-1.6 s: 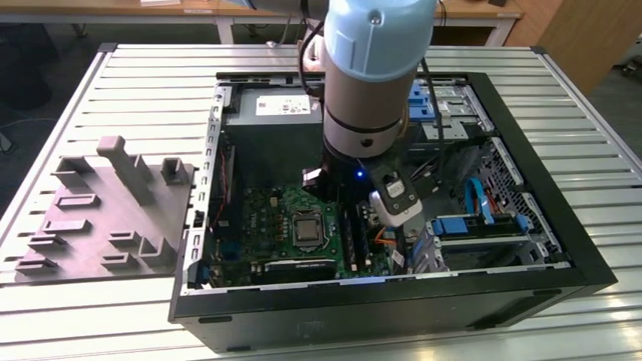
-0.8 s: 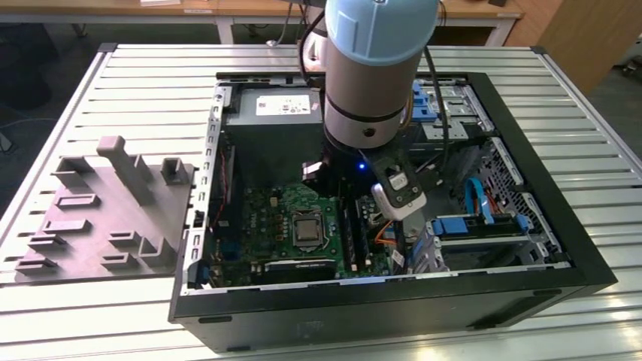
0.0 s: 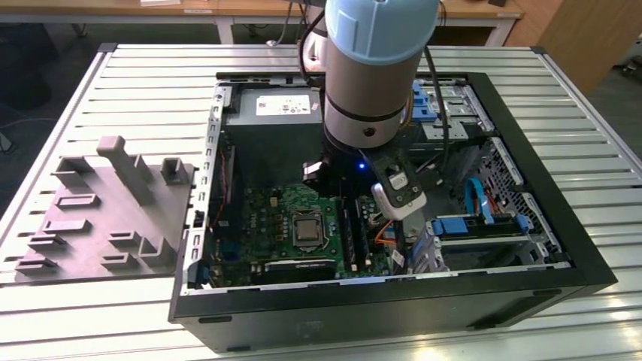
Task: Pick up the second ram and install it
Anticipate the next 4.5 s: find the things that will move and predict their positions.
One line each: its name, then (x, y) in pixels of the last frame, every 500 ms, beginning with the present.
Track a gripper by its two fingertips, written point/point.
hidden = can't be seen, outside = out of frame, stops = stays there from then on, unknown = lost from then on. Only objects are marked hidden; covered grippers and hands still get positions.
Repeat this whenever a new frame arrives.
gripper: (347, 205)/(347, 205) (347, 205)/(347, 205) (347, 201)/(347, 201) (347, 198)/(347, 198) (348, 196)/(347, 196) (348, 196)/(347, 196) (348, 196)/(347, 196) (348, 196)/(347, 196) (347, 194)/(347, 194) (347, 190)/(346, 190)

